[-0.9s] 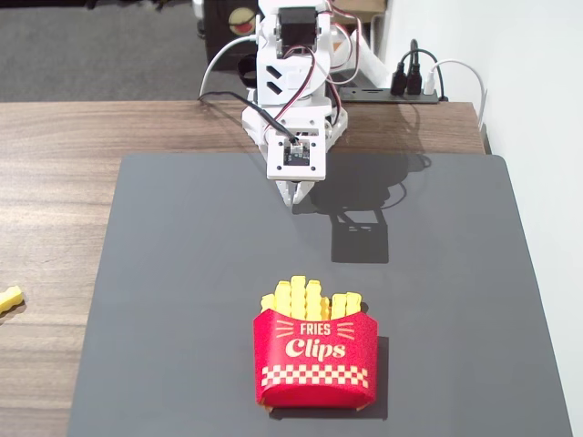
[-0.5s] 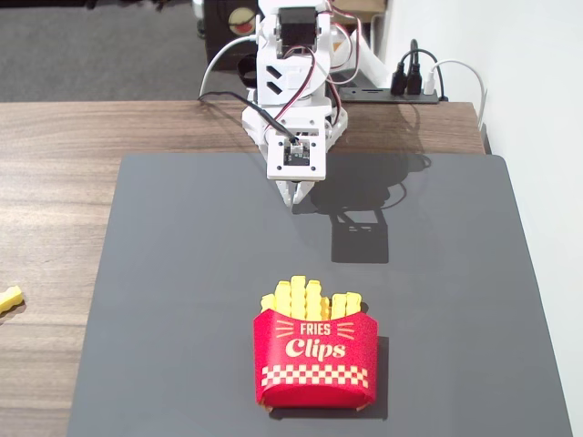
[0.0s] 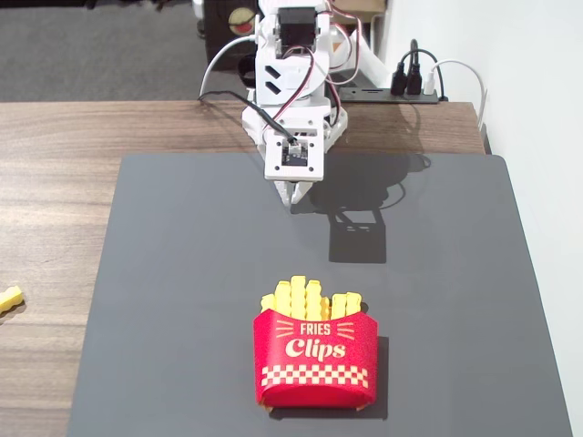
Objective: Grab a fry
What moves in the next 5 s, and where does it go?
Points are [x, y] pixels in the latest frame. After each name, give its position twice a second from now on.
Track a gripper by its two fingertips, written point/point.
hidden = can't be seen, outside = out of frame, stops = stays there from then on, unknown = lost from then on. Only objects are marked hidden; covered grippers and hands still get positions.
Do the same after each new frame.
gripper: [290, 203]/[291, 203] [289, 200]/[289, 200] [294, 186]/[301, 186] [295, 201]/[343, 205] [298, 239]/[355, 244] [299, 282]/[356, 288] [309, 298]/[365, 304] [318, 298]/[375, 303] [322, 291]/[375, 298] [319, 295]/[354, 299] [318, 298]/[330, 300]

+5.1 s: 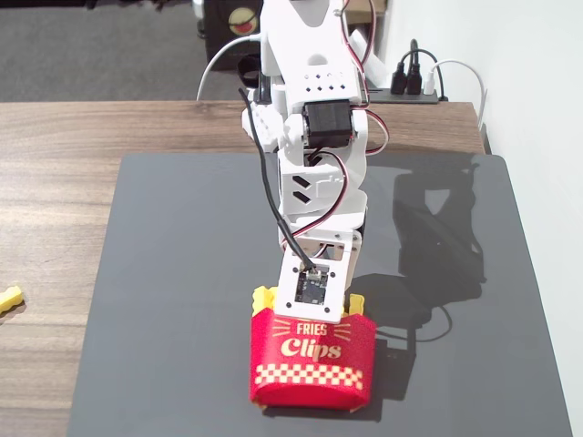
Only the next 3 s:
yellow crinkle fry: [314, 330] [320, 324] [324, 311] [321, 269] [310, 230] [301, 217] [309, 214]
gripper: [320, 298]/[329, 299] [322, 295]/[330, 296] [329, 269]/[337, 270] [319, 229]/[326, 230] [311, 190]/[318, 191] [298, 176]/[305, 177] [302, 177]/[310, 178]

